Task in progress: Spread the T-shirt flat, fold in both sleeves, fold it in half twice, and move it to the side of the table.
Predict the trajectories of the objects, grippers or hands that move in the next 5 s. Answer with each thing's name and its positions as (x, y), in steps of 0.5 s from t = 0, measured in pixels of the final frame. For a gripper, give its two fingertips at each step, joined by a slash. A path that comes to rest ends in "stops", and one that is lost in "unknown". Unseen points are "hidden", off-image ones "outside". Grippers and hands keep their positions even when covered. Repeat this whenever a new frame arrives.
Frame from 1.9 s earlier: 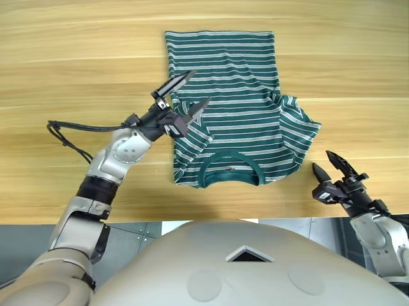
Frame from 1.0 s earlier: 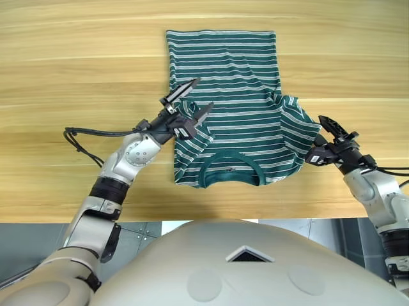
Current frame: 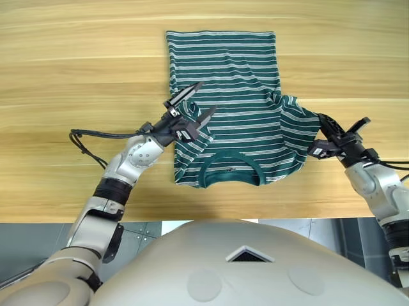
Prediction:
left gripper: (204, 82)/(217, 106) (204, 81)/(217, 105) (206, 81)/(220, 104) (207, 82)/(219, 105) (186, 71)/(201, 95) (137, 60)/(158, 85) (155, 98)/(168, 118) (173, 136)/(177, 152) (187, 167)/(184, 177) (188, 162)/(186, 167) (190, 150)/(189, 154)
right gripper: (316, 117)/(318, 113) (295, 117)/(297, 115) (268, 128)/(271, 124) (261, 138)/(269, 127) (267, 132)/(279, 115) (286, 103)/(308, 82) (289, 118)/(306, 99) (292, 134)/(304, 117) (296, 149)/(305, 134) (302, 164)/(311, 148) (291, 173)/(297, 158)

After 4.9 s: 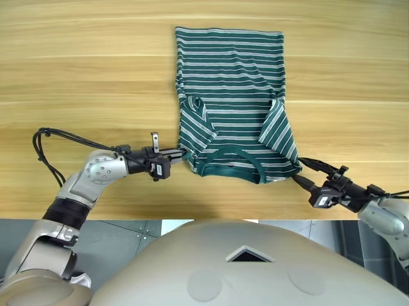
green striped T-shirt: (234, 106) (234, 104) (234, 104) (232, 115) (229, 101) (226, 81) (225, 75) (225, 75) (225, 75) (231, 78) (245, 102)
left gripper: (190, 151)/(189, 155) (190, 148)/(189, 152) (186, 149)/(185, 152) (182, 164)/(183, 167) (168, 119)/(170, 122) (168, 58)/(170, 61) (173, 35)/(177, 40) (166, 35)/(180, 48) (130, 0)/(152, 5) (95, 10)/(126, 23) (159, 59)/(174, 76)
right gripper: (291, 175)/(298, 158) (288, 166)/(291, 157) (289, 161)/(291, 157) (296, 166)/(298, 163) (299, 111)/(301, 109) (286, 54)/(288, 51) (281, 37)/(285, 32) (265, 37)/(275, 21) (225, 35)/(238, 9) (195, 99)/(192, 83) (252, 58)/(271, 48)

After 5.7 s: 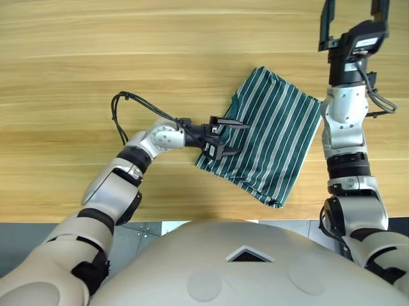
green striped T-shirt: (264, 137) (225, 118) (228, 117) (228, 110) (228, 104) (228, 100) (232, 100) (248, 117) (252, 120) stops
left gripper: (250, 127)/(242, 150) (187, 97)/(199, 121) (174, 96)/(196, 119) (192, 106)/(206, 129) (201, 113)/(210, 135) (177, 105)/(190, 126) (157, 100)/(174, 122) (157, 107)/(172, 131) (179, 138)/(180, 161) (193, 147)/(189, 170) (204, 150)/(199, 173)
right gripper: (331, 0)/(383, 0) (287, 55)/(319, 40) (252, 161)/(267, 140) (251, 155)/(263, 135) (250, 149)/(260, 129) (253, 142)/(263, 123) (259, 136)/(270, 115) (280, 128)/(300, 103) (298, 143)/(314, 122) (303, 145)/(317, 125) (305, 142)/(319, 123)

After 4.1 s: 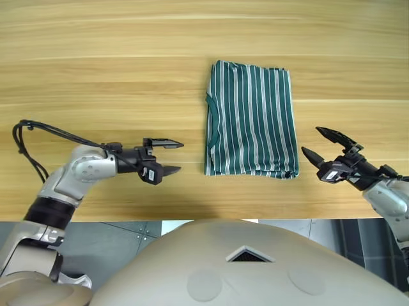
green striped T-shirt: (252, 120) (252, 121) (252, 121) (253, 121) (253, 121) (253, 121) (252, 120) (249, 118) (245, 117) (238, 121) (237, 118)
left gripper: (184, 145)/(181, 168) (195, 148)/(191, 170) (206, 151)/(201, 173) (214, 154)/(209, 173) (217, 157)/(213, 170) (221, 161)/(218, 166) (217, 155)/(216, 158) (212, 151)/(211, 155) (209, 154)/(208, 157) (200, 160)/(200, 163) (188, 132)/(189, 136)
right gripper: (302, 147)/(316, 127) (303, 144)/(318, 125) (305, 142)/(320, 122) (305, 140)/(320, 121) (302, 140)/(316, 121) (300, 140)/(313, 121) (290, 159)/(300, 139) (281, 170)/(286, 154) (283, 165)/(285, 160) (278, 165)/(280, 161) (291, 134)/(293, 130)

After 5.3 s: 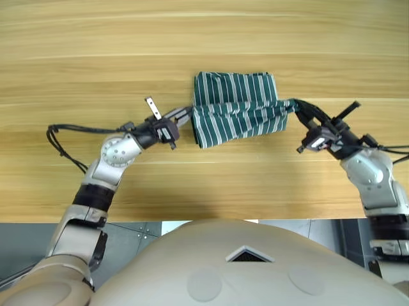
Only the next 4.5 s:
green striped T-shirt: (238, 108) (236, 99) (236, 95) (236, 92) (236, 91) (236, 91) (266, 80) (406, 144) (406, 147) (406, 156)
left gripper: (194, 106)/(195, 110) (194, 73)/(196, 76) (184, 50)/(193, 56) (174, 27)/(191, 36) (158, 27)/(178, 34) (133, 48)/(152, 48) (143, 56)/(160, 54) (122, 58)/(140, 54) (119, 57)/(139, 55) (148, 52)/(170, 53)
right gripper: (291, 103)/(293, 99) (281, 76)/(283, 73) (272, 65)/(279, 55) (263, 54)/(275, 36) (266, 56)/(284, 39) (249, 64)/(269, 51) (282, 64)/(296, 58) outside outside (258, 64)/(279, 60)

